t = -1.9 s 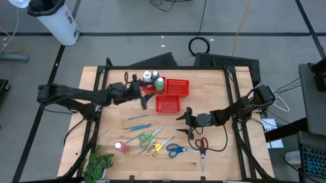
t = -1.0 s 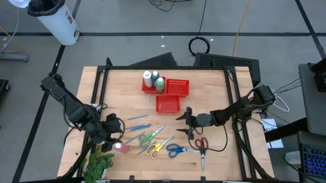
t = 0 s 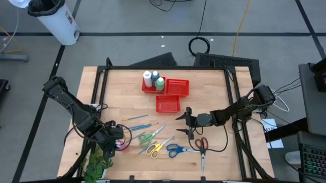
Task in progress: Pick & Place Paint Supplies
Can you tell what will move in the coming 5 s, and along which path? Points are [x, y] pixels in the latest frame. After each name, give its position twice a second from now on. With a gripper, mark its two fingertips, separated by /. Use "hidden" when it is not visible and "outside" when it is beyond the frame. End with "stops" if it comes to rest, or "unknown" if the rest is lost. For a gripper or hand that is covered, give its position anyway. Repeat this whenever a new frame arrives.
pink paint bottle: [121, 146] [125, 143] [135, 135] [141, 122] [145, 104] [149, 86] stops
robot's left gripper: [119, 139]/[119, 148] [120, 142]/[120, 147] [125, 136]/[125, 141] [140, 105]/[141, 110] [143, 82]/[145, 85] [145, 78]/[148, 81] [147, 77]/[149, 80] [148, 80]/[151, 82] [149, 81]/[152, 85] [148, 80]/[152, 85] [149, 75]/[153, 81]

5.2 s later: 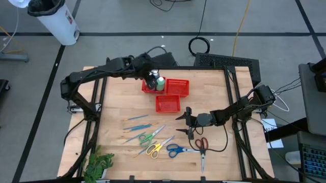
red and black scissors: [202, 150] [202, 150] [202, 150] [202, 150] [202, 150] [202, 150] [202, 150] [200, 145] [197, 136] [193, 128] [186, 123]
robot's left gripper: [151, 71]/[155, 76] [139, 62]/[143, 69] [126, 73]/[129, 80] [130, 90]/[133, 96] [127, 98]/[128, 105] stops
robot's right gripper: [176, 130]/[175, 120] [176, 130]/[176, 120] [176, 130]/[176, 120] [176, 131]/[176, 121] [194, 135]/[195, 125] [205, 140]/[208, 131] [206, 137]/[210, 129] [209, 131]/[210, 129] [205, 126]/[206, 126] [198, 113]/[198, 113] [183, 107]/[184, 107]

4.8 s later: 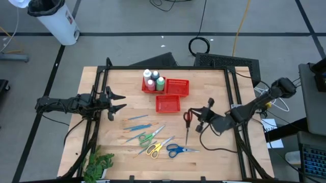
red and black scissors: [187, 123] [183, 124] [186, 109] [177, 95] [177, 85] [180, 82] [180, 85] [179, 86] [176, 84] [174, 83] [173, 83]
robot's right gripper: [190, 109]/[190, 108] [180, 109]/[180, 108] [184, 95]/[185, 95] [180, 84]/[180, 84] [178, 66]/[178, 66] [179, 71]/[179, 71] [177, 75]/[177, 74] [176, 76]/[176, 74] [176, 76]/[176, 72] [177, 76]/[178, 71] [191, 90]/[193, 87]

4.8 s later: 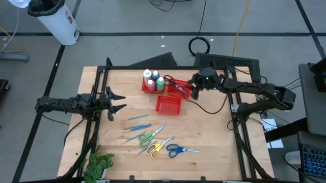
blue scissors: [179, 150] [179, 150] [179, 150] [179, 150] [179, 150] [179, 150] [179, 150] [180, 149] [181, 148] [184, 145] [187, 139]
robot's right gripper: [186, 86]/[187, 82] [194, 90]/[196, 88] [191, 85]/[191, 85] [190, 83]/[190, 83] [192, 85]/[192, 85] [179, 118]/[179, 116] [172, 145]/[170, 137] [174, 144]/[173, 138] [178, 140]/[178, 137] [178, 138]/[178, 138] [180, 134]/[180, 133]

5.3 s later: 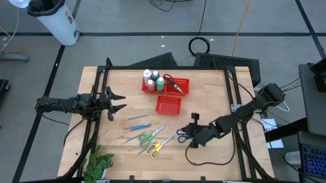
blue scissors: [190, 136] [191, 139] [192, 143] [192, 144] [184, 129] [180, 108] [181, 93] [180, 81] [177, 78] [176, 79] [175, 80]
robot's right gripper: [182, 130]/[182, 130] [184, 131]/[184, 131] [185, 139]/[185, 139] [184, 138]/[184, 137] [179, 120]/[179, 120] [177, 100]/[177, 99] [181, 84]/[181, 83] [181, 70]/[181, 70] [174, 69]/[174, 68] [173, 72]/[173, 71] [173, 73]/[173, 73]

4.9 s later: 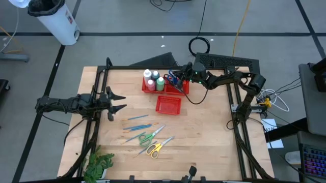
robot's right gripper: [173, 73]/[173, 72] [173, 73]/[173, 73] [173, 74]/[174, 74] [173, 75]/[174, 73] [175, 77]/[176, 75] [192, 89]/[193, 87] [196, 87]/[196, 87] [192, 88]/[192, 88] [187, 87]/[187, 87] [189, 87]/[189, 87] [186, 90]/[186, 90]

